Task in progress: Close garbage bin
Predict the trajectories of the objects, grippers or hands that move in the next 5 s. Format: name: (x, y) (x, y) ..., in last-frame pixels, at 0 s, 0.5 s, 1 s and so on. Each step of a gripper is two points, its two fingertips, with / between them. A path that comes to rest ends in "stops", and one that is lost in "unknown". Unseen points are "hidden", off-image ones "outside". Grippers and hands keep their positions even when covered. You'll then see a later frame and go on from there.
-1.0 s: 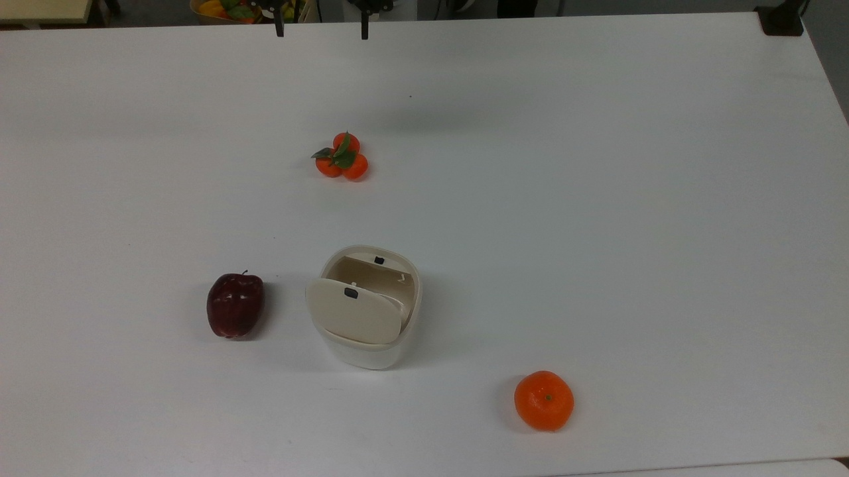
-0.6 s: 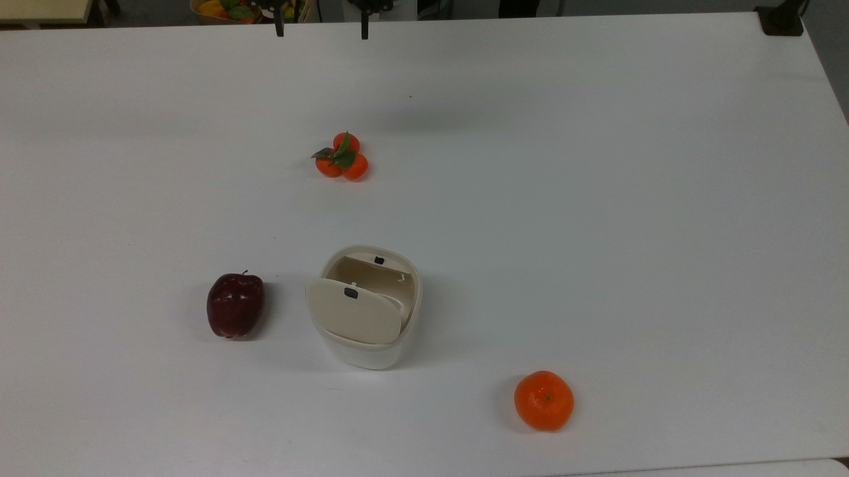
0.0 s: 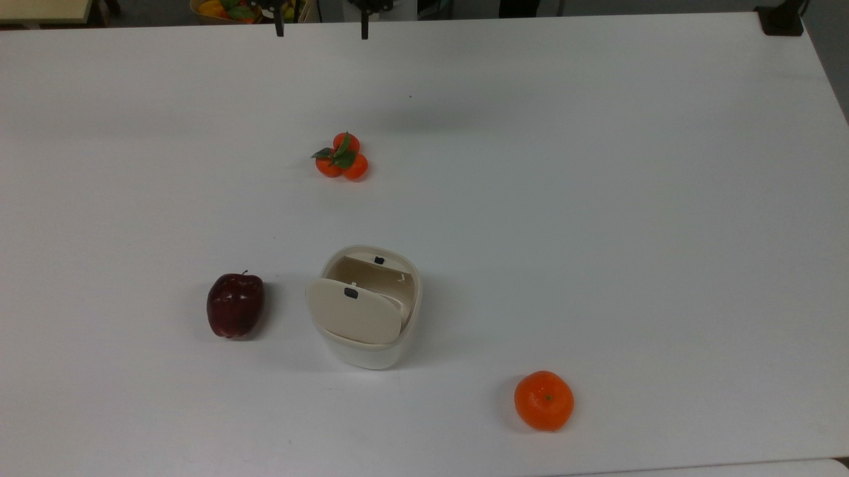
cream garbage bin lid: (354, 311) (354, 311) (354, 311) (354, 311) (354, 311) (354, 311) (354, 311) (354, 311) (356, 307) (362, 299) (366, 294)
gripper: (286, 35)/(361, 37) (296, 40)/(353, 41) (325, 45)/(326, 45) (325, 87)/(325, 87) (328, 174)/(329, 174) (331, 238)/(332, 238) (331, 292)/(332, 292) (329, 301)/(330, 301) (331, 295)/(331, 295) (343, 277)/(344, 277) (365, 265)/(366, 265)

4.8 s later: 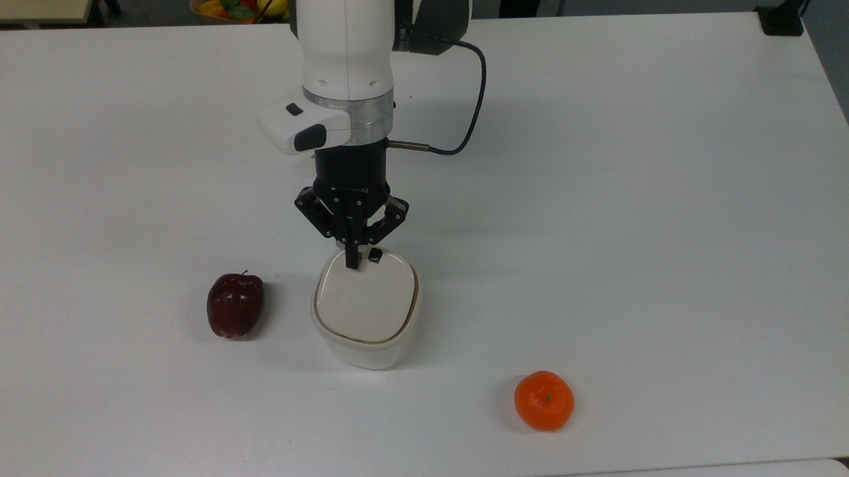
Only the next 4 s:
gripper: (354, 267)/(355, 267) (370, 267)/(371, 267) (371, 270)/(372, 270) (371, 271)/(372, 271) (371, 269)/(372, 269) (360, 184)/(360, 184) (351, 78)/(352, 78) (343, 47)/(357, 48) (312, 37)/(383, 43)

